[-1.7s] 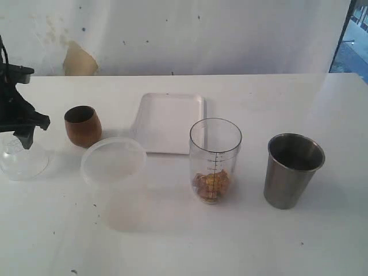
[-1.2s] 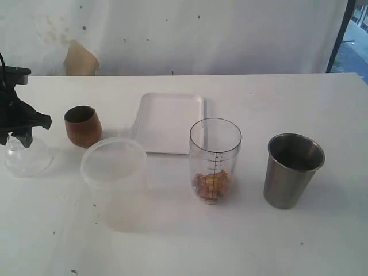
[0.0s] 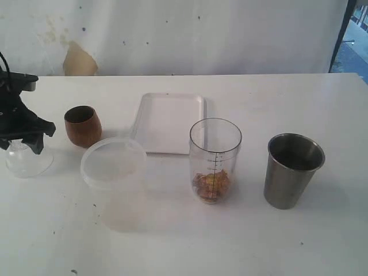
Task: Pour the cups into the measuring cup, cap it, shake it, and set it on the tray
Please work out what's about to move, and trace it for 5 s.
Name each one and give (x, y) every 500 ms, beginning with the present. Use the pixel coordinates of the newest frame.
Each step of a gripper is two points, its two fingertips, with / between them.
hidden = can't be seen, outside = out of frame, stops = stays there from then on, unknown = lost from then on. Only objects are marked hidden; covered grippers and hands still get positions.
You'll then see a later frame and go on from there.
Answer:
clear plastic dome lid: (29, 158) (30, 158) (31, 158) (33, 150) (41, 108) (49, 65) (139, 84) (193, 97) (180, 80) (126, 117) (87, 111)
robot's left gripper: (18, 135)/(52, 140) (13, 135)/(48, 136) (20, 135)/(54, 134) (22, 135)/(47, 138) outside/(17, 98) (25, 27)/(52, 31) (131, 45)/(158, 51) (197, 61)/(224, 68) (179, 38)/(207, 47) (114, 71)/(143, 86) (72, 70)/(101, 89)

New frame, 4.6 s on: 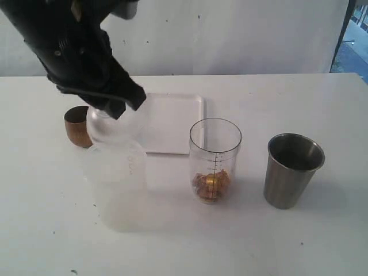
clear plastic dome lid: (115, 125) (80, 107) (149, 184) (209, 234) (214, 252) (210, 251) stops
robot's left gripper: (107, 85)/(134, 101) (55, 53)/(86, 72) (132, 170)/(158, 199) (226, 214)/(254, 246) (242, 254)/outside (241, 233)/(266, 269) (235, 207)/(272, 257) (143, 138)/(143, 138) (108, 220)/(108, 220) (105, 234)/(105, 234) (15, 170)/(15, 170)

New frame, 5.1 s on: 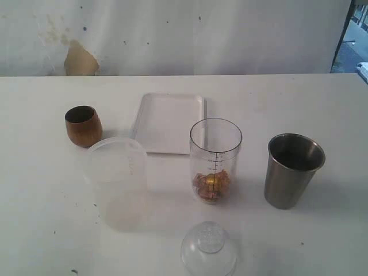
robot's right gripper: outside outside outside outside outside outside outside outside (322, 159)/outside (295, 192)/(345, 168) (282, 196)/(327, 173)

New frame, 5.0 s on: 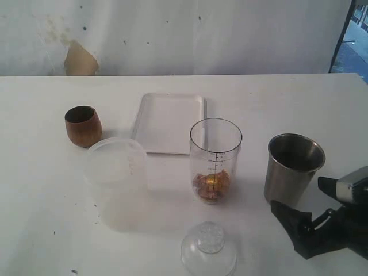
stainless steel cup: (292, 170) (290, 168) (289, 168) (288, 167) (286, 166) (285, 164) (286, 153) (289, 135) (292, 116) (277, 100) (259, 84)
robot's right gripper: (282, 196)/(328, 173) (272, 191)/(318, 168) (269, 169)/(312, 149) (263, 165)/(304, 148) (260, 163)/(300, 147) (259, 158)/(299, 144) (259, 158)/(299, 144) (264, 156)/(293, 145) (268, 129)/(299, 116) (247, 68)/(278, 52) (230, 79)/(258, 57)

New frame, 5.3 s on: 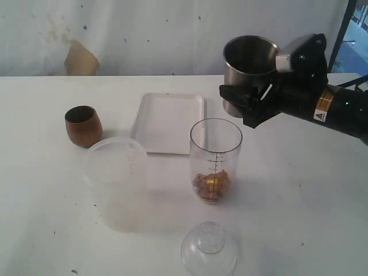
stainless steel cup: (249, 76) (250, 81) (249, 86) (248, 91) (248, 91) (247, 91) (247, 92) (246, 93) stops
robot's right gripper: (224, 74)/(251, 53) (231, 85)/(253, 60) (230, 96)/(249, 65) (230, 101)/(247, 66) (232, 102)/(248, 65) (232, 103)/(246, 64) (233, 102)/(246, 61) (234, 103)/(245, 60) (235, 102)/(244, 59) (235, 101)/(244, 58) (236, 98)/(244, 53)

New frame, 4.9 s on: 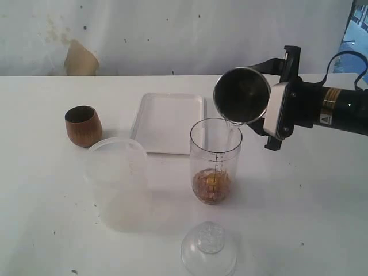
stainless steel cup: (244, 94) (244, 90) (244, 83) (244, 80) (244, 79) (248, 67) (256, 64) (255, 90) (251, 99) stops
robot's right gripper: (236, 98)/(244, 54) (236, 93)/(245, 48) (235, 85)/(244, 39) (235, 80)/(244, 34) (235, 80)/(244, 34) (231, 77)/(244, 31) (242, 51)/(271, 34) (236, 84)/(260, 76) (235, 93)/(258, 86) (230, 94)/(261, 84) (234, 94)/(266, 82)

